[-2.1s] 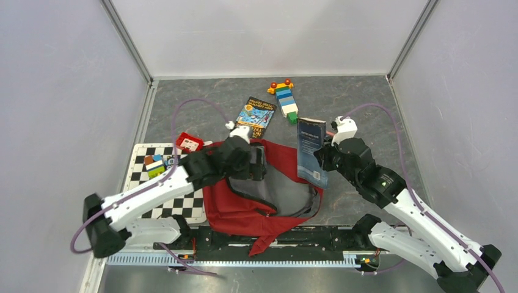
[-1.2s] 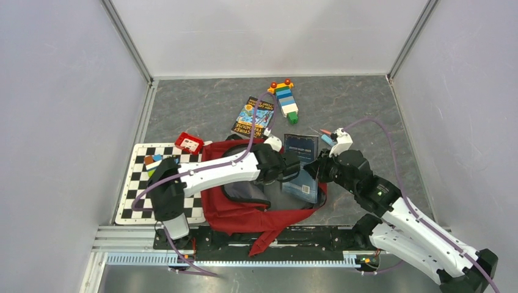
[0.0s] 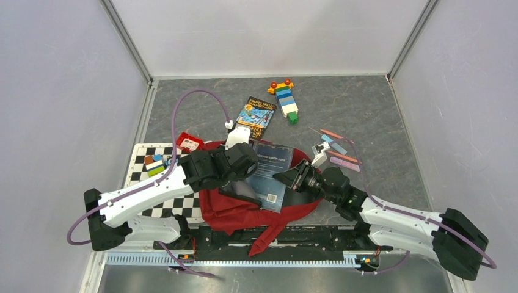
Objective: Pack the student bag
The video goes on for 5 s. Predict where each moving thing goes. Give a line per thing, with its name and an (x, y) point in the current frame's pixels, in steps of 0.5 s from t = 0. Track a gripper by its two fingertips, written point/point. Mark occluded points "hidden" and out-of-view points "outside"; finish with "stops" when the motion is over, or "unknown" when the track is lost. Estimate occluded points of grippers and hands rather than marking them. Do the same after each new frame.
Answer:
dark blue book: (269, 176) (285, 170) (274, 152) (266, 177) (261, 185) (251, 184) (242, 179) (241, 178) (240, 178) hidden hidden
robot's left gripper: (238, 166)/(238, 166) (237, 164)/(237, 164) (233, 164)/(233, 164) (236, 161)/(236, 161) (234, 159)/(234, 159) (236, 160)/(236, 160) (237, 160)/(237, 160) (234, 160)/(234, 160) (232, 162)/(232, 162) (232, 163)/(232, 163) (224, 162)/(248, 166)
robot's right gripper: (273, 176)/(275, 177) (291, 170)/(293, 171) (281, 153)/(282, 153) (273, 180)/(275, 180) (268, 189)/(269, 189) (252, 192)/(254, 192) (237, 190)/(241, 189) (247, 182)/(259, 178) (243, 185)/(247, 183) (235, 183)/(239, 181) (274, 169)/(292, 159)

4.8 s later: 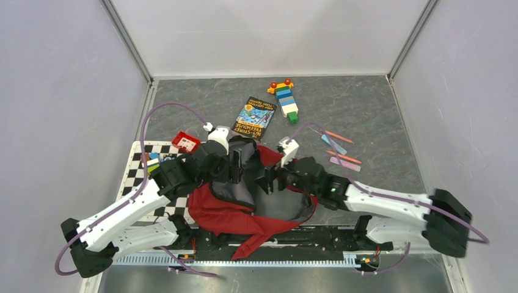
colorful Treehouse book: (254, 118) (254, 118) (254, 118) (252, 118) (250, 118) (252, 112) (250, 96) (249, 87) (251, 107) (256, 106) (252, 115)
robot's left gripper: (223, 167)/(243, 170) (226, 125)/(250, 126) (223, 114)/(242, 110) (232, 116)/(250, 114) (242, 112)/(258, 110) (251, 109)/(252, 109) (249, 98)/(249, 98) (241, 85)/(242, 85) (242, 100)/(243, 101) (224, 105)/(239, 112) (241, 118)/(244, 125)
robot's right gripper: (255, 179)/(270, 168) (285, 149)/(304, 141) (265, 132)/(282, 131) (257, 124)/(272, 126) (254, 119)/(266, 122) (255, 119)/(267, 122) (267, 109)/(283, 109) (276, 101)/(289, 91) (257, 122)/(264, 112) (259, 121)/(261, 119) (259, 131)/(259, 128)

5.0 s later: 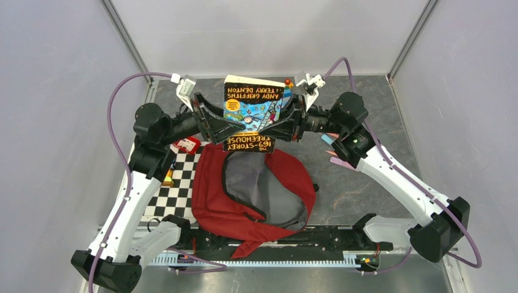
colorful Treehouse book: (253, 114) (249, 124) (246, 127) (298, 126) (306, 147) (294, 164) (282, 180) (268, 182) (257, 181) (257, 183) (248, 185)
robot's left gripper: (239, 116)/(245, 125) (241, 131)/(241, 132) (233, 130)/(241, 137) (238, 167)/(256, 168) (249, 174)/(273, 181) (247, 179)/(249, 179) (237, 174)/(237, 174) stops
robot's right gripper: (259, 130)/(259, 126) (259, 134)/(258, 127) (255, 126)/(255, 123) (301, 124)/(304, 124) (310, 146)/(313, 145) (300, 156)/(303, 155) (288, 176)/(290, 175) (269, 196)/(271, 195) (255, 174)/(257, 174) (260, 180)/(262, 180) (250, 178)/(252, 178)

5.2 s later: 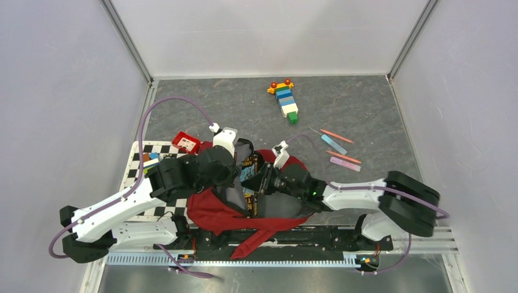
robot's left gripper: (238, 172)/(238, 172) (240, 172)/(240, 172) (241, 171)/(241, 171) (241, 171)/(241, 171) (240, 172)/(240, 172) (225, 166)/(249, 170) (229, 170)/(253, 175) (212, 179)/(235, 178) (233, 182)/(234, 182) (242, 165)/(242, 165) (264, 166)/(264, 166)
robot's right gripper: (243, 183)/(245, 183) (236, 190)/(238, 190) (235, 190)/(244, 187) (236, 190)/(240, 189) (230, 192)/(237, 189) (256, 182)/(274, 171) (287, 176)/(309, 165) (288, 195)/(307, 183) (298, 176)/(298, 176) (292, 162)/(292, 162) (298, 156)/(298, 156)

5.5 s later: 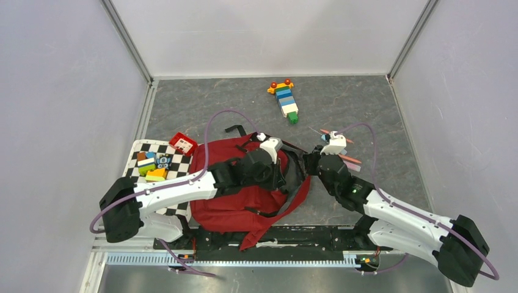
red backpack: (249, 186) (249, 185) (249, 185) (250, 185) (250, 185) (251, 185) (252, 185) (252, 185) (254, 183) (254, 176) (251, 165)
robot's left gripper: (284, 182)/(285, 182) (263, 171)/(284, 178) (208, 172)/(229, 168) (195, 189)/(217, 180) (196, 194)/(217, 184) (204, 191)/(213, 187) (207, 189)/(210, 188) (210, 188)/(210, 188) (212, 184)/(212, 184) (215, 164)/(215, 164) (216, 143)/(216, 143)
robot's right gripper: (305, 155)/(306, 155) (303, 151)/(325, 149) (285, 158)/(304, 142) (260, 188)/(270, 166) (251, 215)/(256, 194) (239, 214)/(244, 202) (244, 215)/(247, 208) (248, 214)/(250, 211) (256, 211)/(256, 211) (262, 211)/(262, 211) (263, 212)/(263, 212)

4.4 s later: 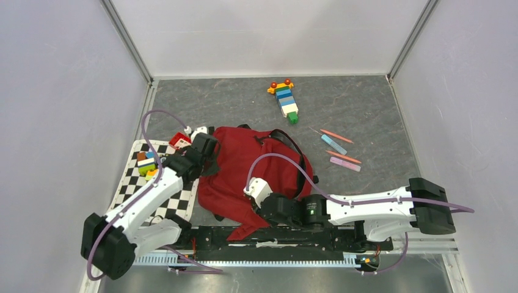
red backpack: (254, 177) (251, 165) (251, 164) (251, 164) (251, 164) (251, 163) (251, 163) (251, 163) (251, 163) (253, 159) (255, 155)
robot's left gripper: (214, 167)/(214, 167) (216, 144)/(216, 144) (206, 137)/(227, 133) (194, 173)/(216, 165) (204, 186)/(222, 177) (212, 180)/(220, 176) (216, 176)/(217, 175) (216, 176)/(217, 175) (216, 176)/(217, 175) (218, 170)/(218, 170) (217, 157)/(217, 157)
robot's right gripper: (261, 211)/(261, 211) (263, 212)/(263, 212) (260, 206)/(260, 206) (255, 205)/(255, 205) (253, 206)/(253, 206) (249, 192)/(254, 189) (237, 192)/(243, 188) (225, 186)/(230, 183) (227, 183)/(227, 183) (237, 191)/(237, 191) (247, 203)/(247, 203)

